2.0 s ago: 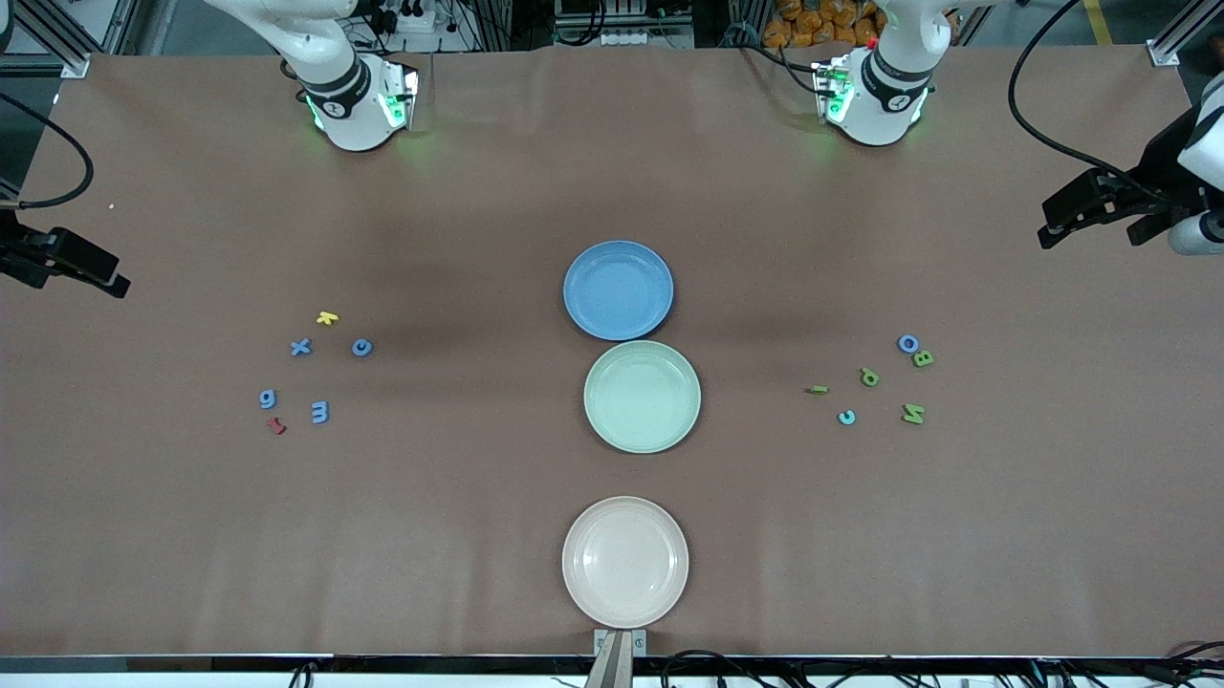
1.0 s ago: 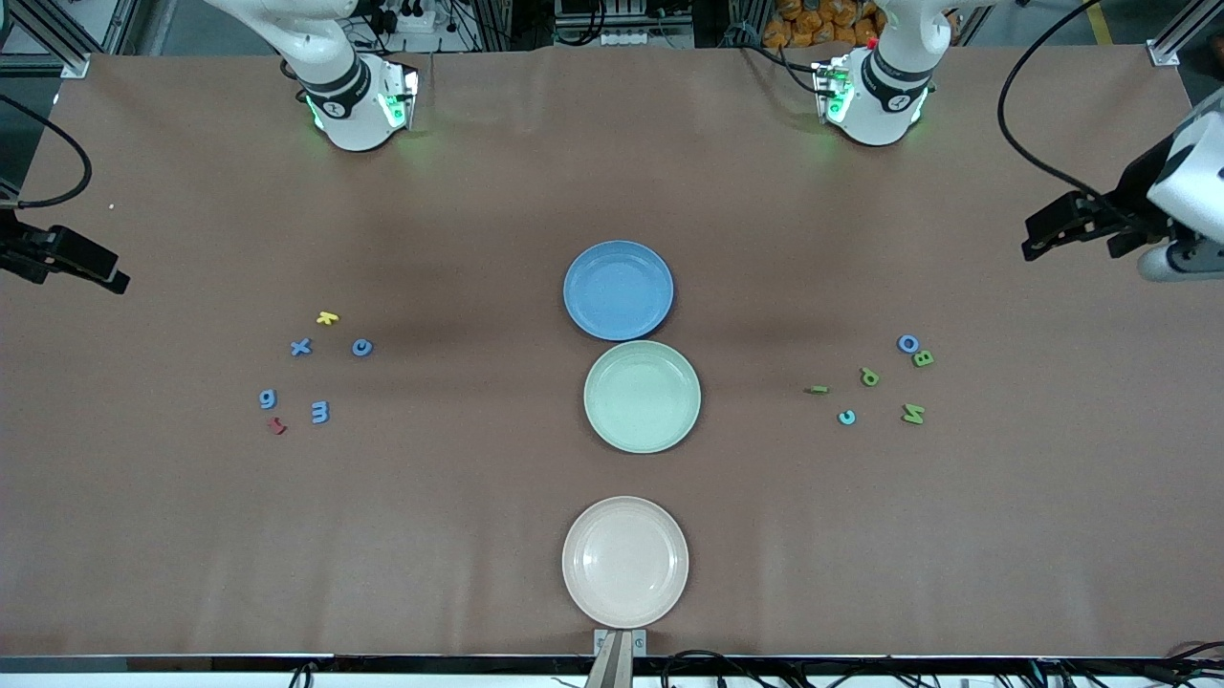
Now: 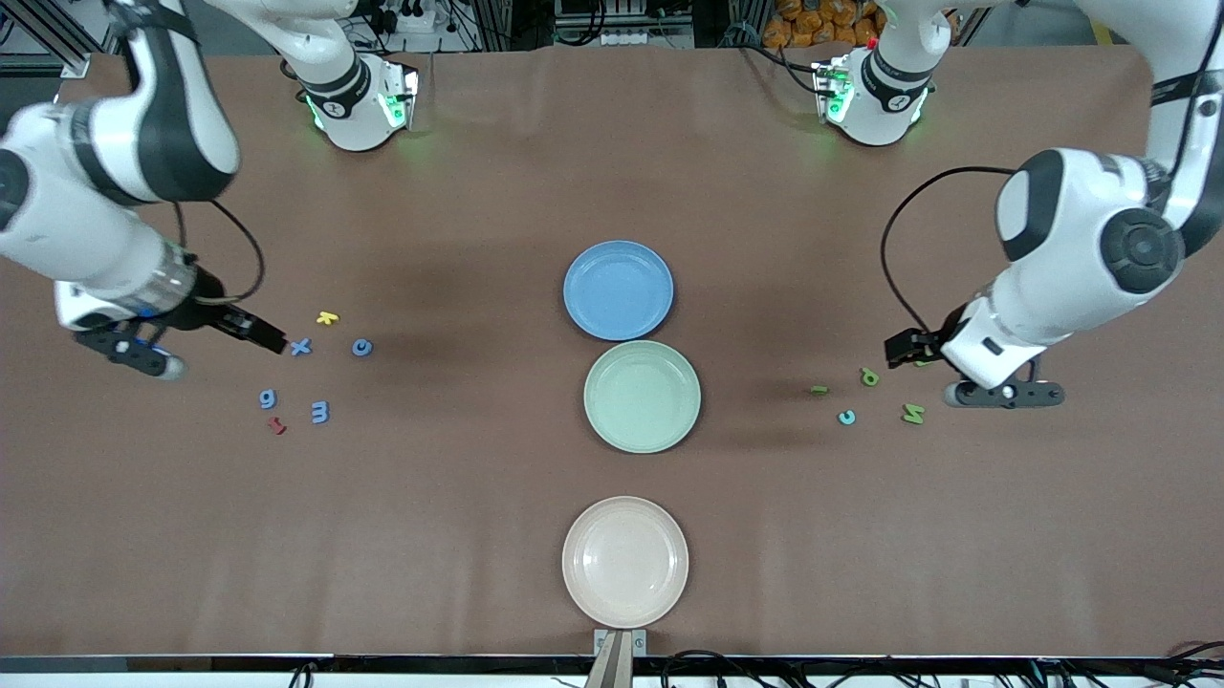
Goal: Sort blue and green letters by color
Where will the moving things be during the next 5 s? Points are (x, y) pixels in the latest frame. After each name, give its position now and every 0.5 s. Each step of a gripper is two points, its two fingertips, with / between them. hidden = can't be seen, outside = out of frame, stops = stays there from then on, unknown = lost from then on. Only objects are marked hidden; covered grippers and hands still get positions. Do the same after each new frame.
blue letter G: (361, 348) (361, 348) (361, 348) (361, 348) (361, 348) (360, 347) (380, 342) (443, 331) (521, 306) (593, 287) (593, 290)
robot's left gripper: (894, 362)/(954, 363) (848, 371)/(902, 372) (819, 374)/(868, 377) (813, 375)/(857, 380) (808, 382)/(850, 388) (806, 393)/(844, 399) (805, 394)/(841, 399) (802, 393)/(834, 396) (809, 394)/(826, 396) (812, 396)/(826, 398) (770, 401)/(785, 404)
robot's right gripper: (224, 323)/(275, 345) (305, 342)/(351, 359) (335, 346)/(378, 360) (342, 342)/(385, 354) (355, 345)/(380, 352) (360, 348)/(376, 352) (348, 345)/(365, 349) (427, 334)/(445, 338) (515, 308)/(533, 313) (578, 288)/(596, 292) (571, 282)/(614, 298)

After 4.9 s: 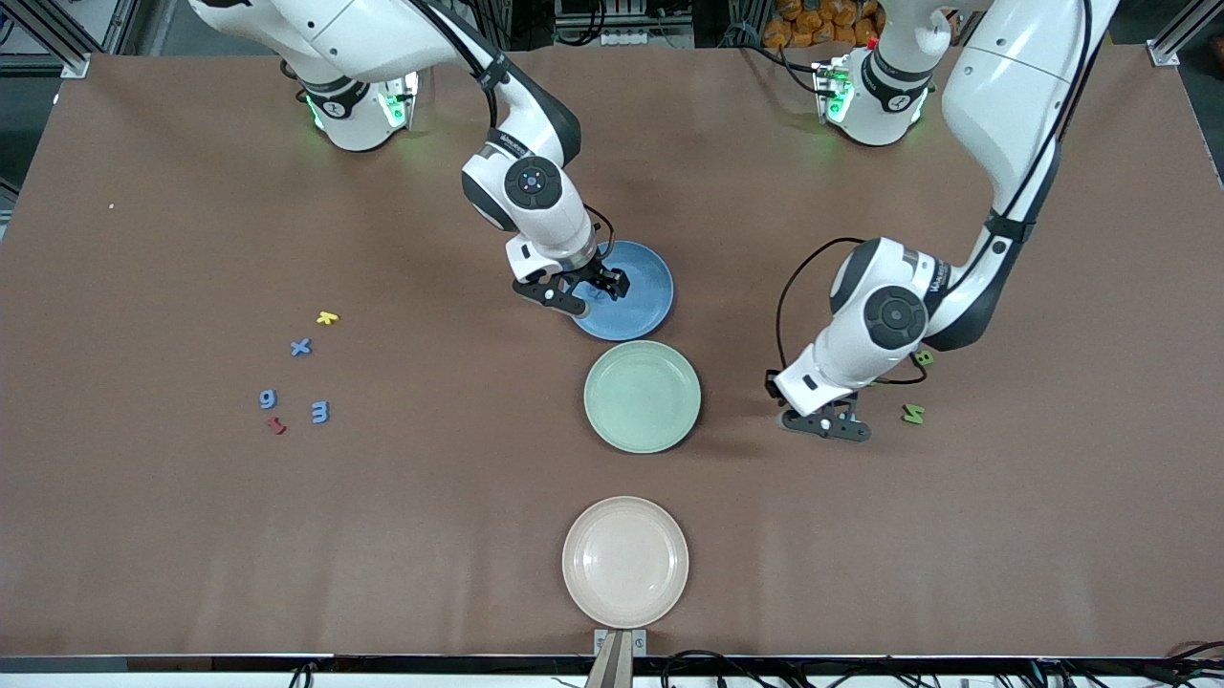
blue letter E: (319, 411) (319, 411) (319, 411) (319, 411) (319, 411) (319, 411) (319, 411) (321, 408) (366, 385) (461, 336) (558, 287)
robot's left gripper: (784, 402)/(799, 404) (697, 391)/(712, 394) (650, 380)/(669, 382) (676, 397)/(727, 398) (772, 403)/(826, 410) (833, 386)/(887, 398) (850, 367)/(899, 386) (852, 359)/(893, 378) stops
robot's right gripper: (575, 281)/(614, 295) (519, 319)/(563, 337) (411, 372)/(458, 386) (314, 398)/(363, 402) (286, 403)/(335, 403) (293, 412)/(339, 411) (316, 415)/(330, 414) (312, 411)/(326, 411) (364, 384)/(378, 386) (463, 333)/(477, 336) (542, 288)/(557, 290)

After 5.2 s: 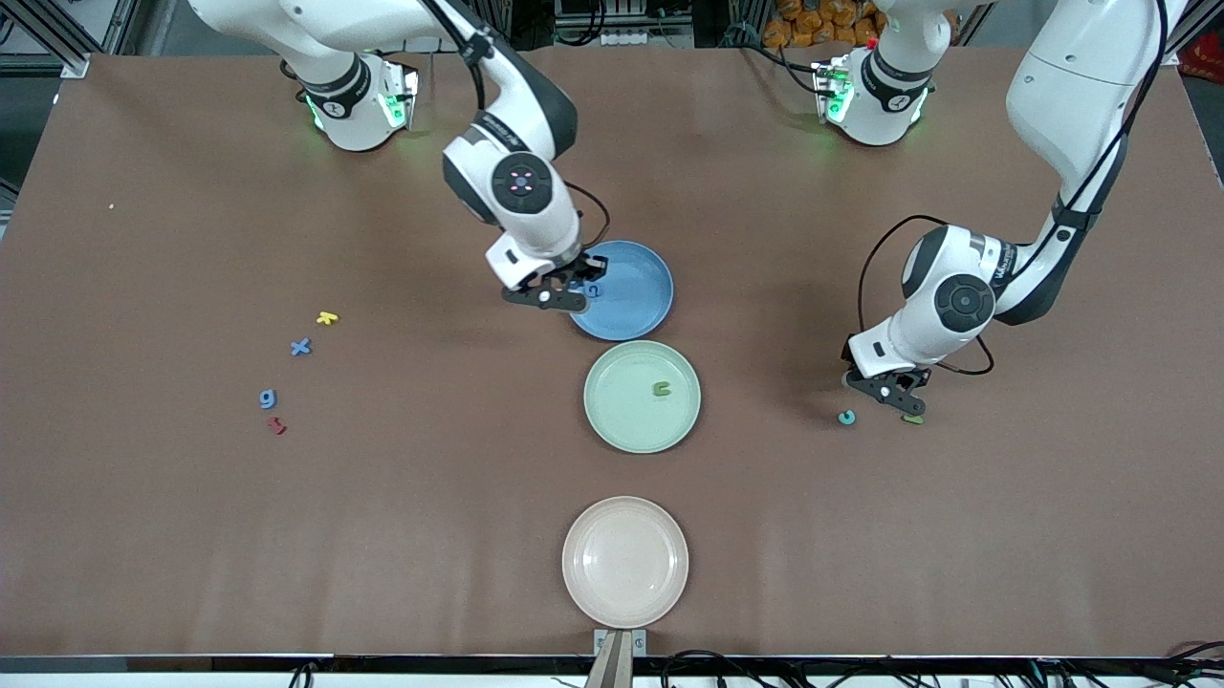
blue letter E: (587, 275) (612, 275) (616, 280) stops
robot's left gripper: (852, 368)/(883, 382) (856, 371)/(876, 380) (858, 378)/(875, 386) (818, 388)/(836, 397) (751, 393)/(769, 402) (678, 395)/(697, 403) (647, 383)/(681, 395) (692, 399)/(742, 414) (831, 412)/(881, 434) (887, 416)/(936, 431) (905, 418)/(944, 425)
robot's right gripper: (566, 278)/(580, 280) (604, 274)/(619, 276) (587, 273)/(634, 283) (505, 320)/(555, 330) (391, 359)/(443, 362) (293, 369)/(347, 366) (245, 368)/(298, 361) (255, 360)/(305, 352) (271, 356)/(318, 348) (271, 353)/(312, 347) (285, 355)/(306, 352)

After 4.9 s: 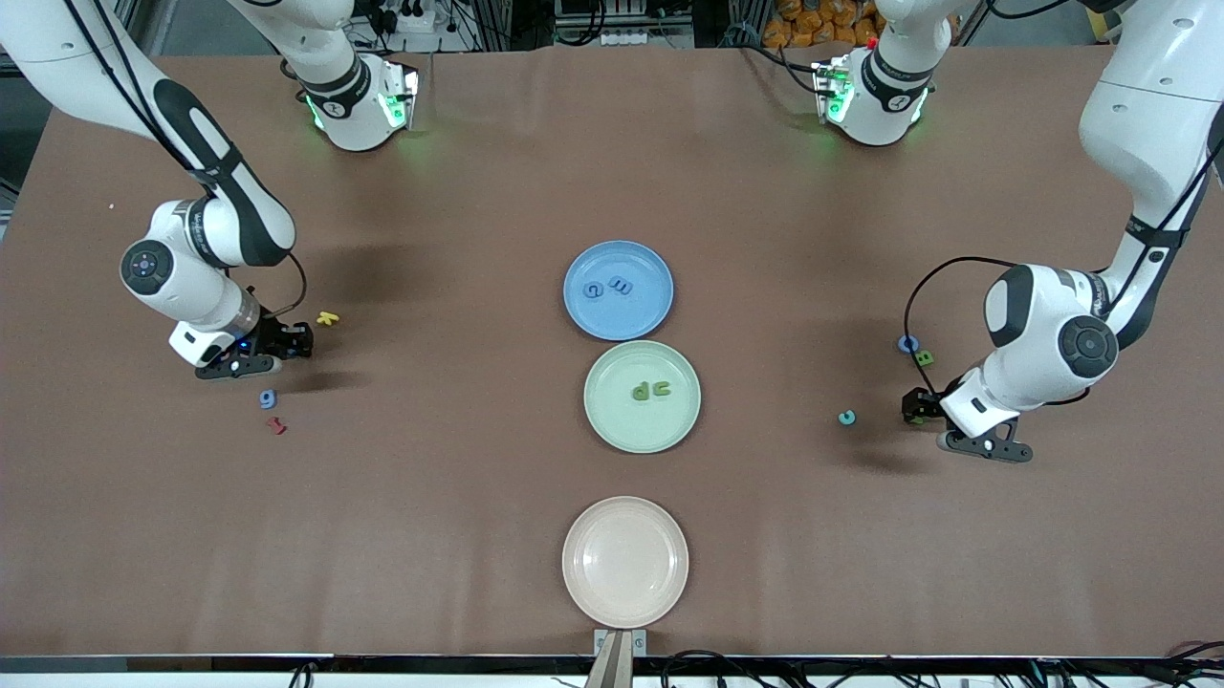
blue letter X: (300, 346) (303, 346) (343, 349) (384, 351) (438, 344) (537, 304) (578, 286) (598, 277) (618, 268) stops
green letter N: (912, 413) (912, 413) hidden hidden hidden hidden hidden hidden (658, 371) stops
robot's left gripper: (908, 418)/(948, 426) (895, 416)/(933, 422) (902, 418)/(928, 423) (893, 417)/(912, 421) (810, 404)/(831, 409) (708, 380)/(729, 382) (646, 371)/(665, 372) (634, 381)/(680, 380) (686, 402)/(739, 402) (780, 395)/(836, 393) (843, 386)/(897, 378)
robot's right gripper: (283, 355)/(307, 352) (287, 356)/(304, 354) (292, 358)/(309, 357) (345, 366)/(361, 367) (437, 353)/(453, 356) (531, 309)/(548, 312) (602, 272)/(618, 275) (596, 263)/(635, 272) (532, 289)/(578, 303) (433, 351)/(480, 362) (301, 391)/(351, 391)

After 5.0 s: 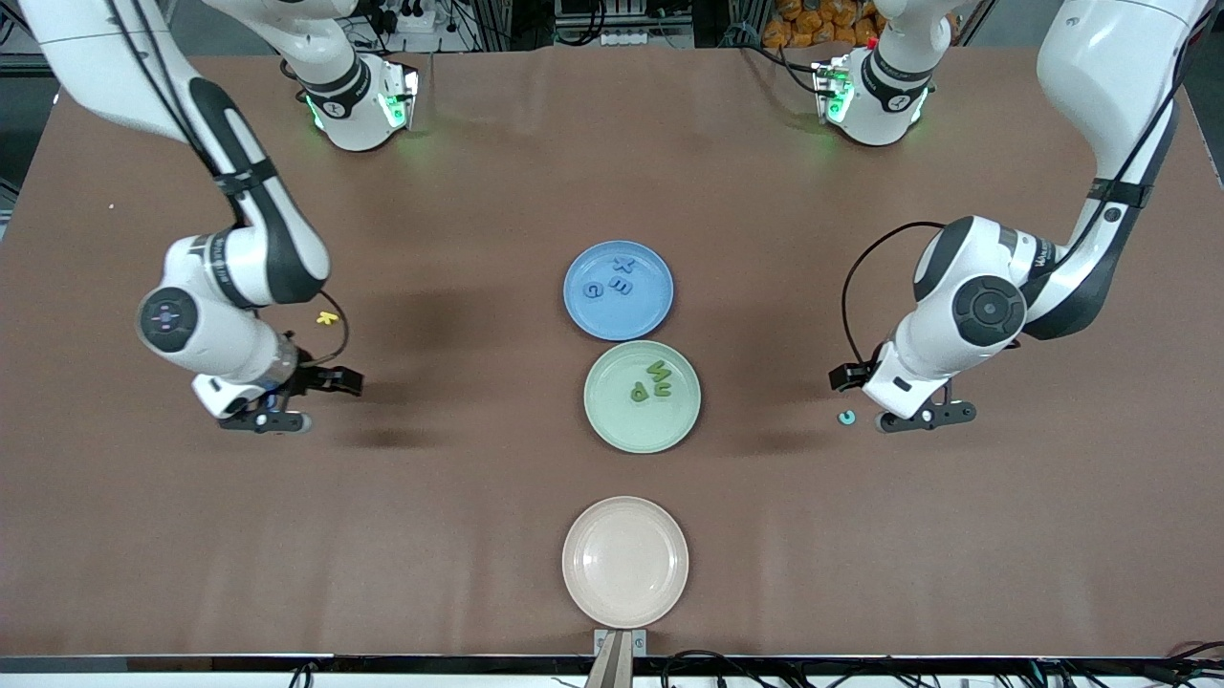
robot's left gripper: (843, 386)/(897, 378) (862, 385)/(915, 375) (890, 378)/(941, 368) (917, 376)/(966, 362) (912, 366)/(958, 352) (913, 360)/(953, 348) (915, 362)/(951, 351) (912, 364)/(946, 354) (919, 365)/(936, 360) (924, 378)/(942, 374) (865, 386)/(884, 384)
robot's right gripper: (303, 390)/(353, 391) (231, 399)/(281, 385) (224, 408)/(272, 391) (247, 402)/(293, 390) (257, 398)/(280, 392) (258, 397)/(280, 392) (266, 399)/(294, 394) (269, 399)/(291, 395) stops

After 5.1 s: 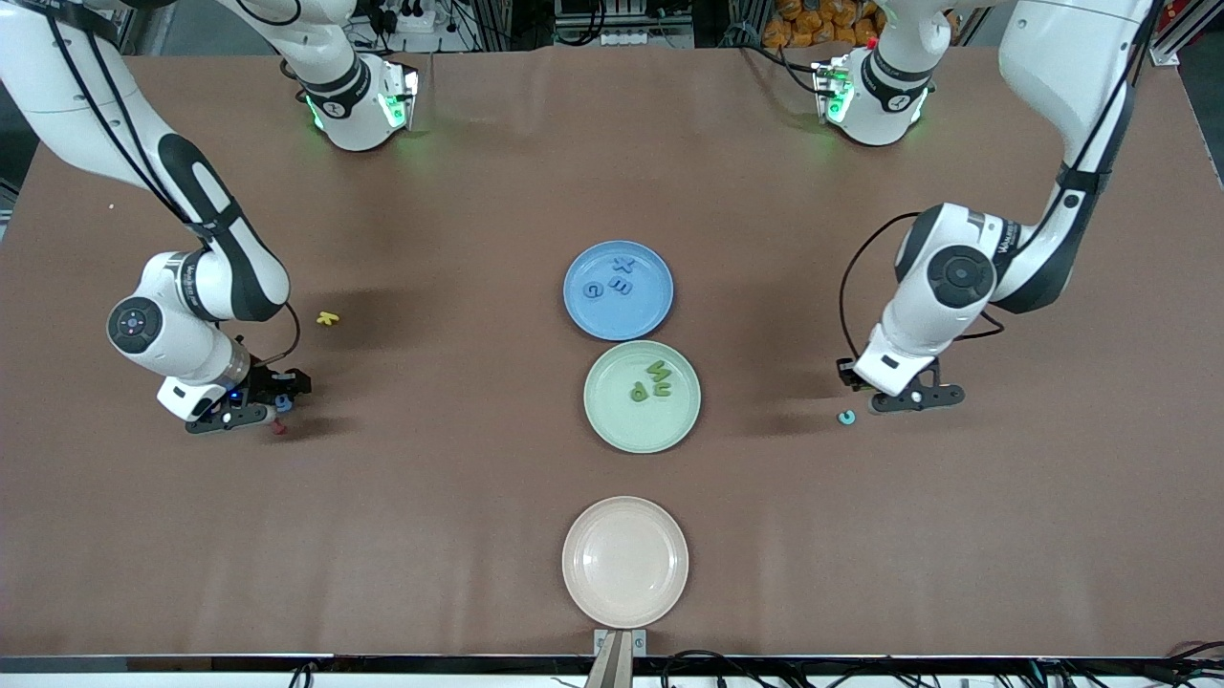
blue lowercase letter g: (283, 403) (283, 403) (284, 404) (285, 407) (328, 400) (423, 375) (526, 320) (605, 269) (619, 267) (612, 285) (612, 285)
robot's left gripper: (854, 387)/(874, 385) (762, 377)/(783, 377) (659, 365)/(678, 361) (638, 372)/(667, 366) (629, 386)/(681, 377) (689, 406)/(746, 398) (791, 400)/(855, 390) (892, 370)/(962, 361) (974, 329)/(1050, 321) (1025, 279)/(1099, 274) (1026, 281)/(1102, 276)
robot's right gripper: (277, 401)/(294, 398) (278, 402)/(295, 398) (276, 404)/(294, 401) (279, 405)/(296, 402) (319, 398)/(337, 396) (416, 372)/(434, 372) (517, 318)/(536, 318) (589, 272)/(607, 271) (606, 263)/(631, 266) (600, 260)/(648, 267) (523, 308)/(572, 323)

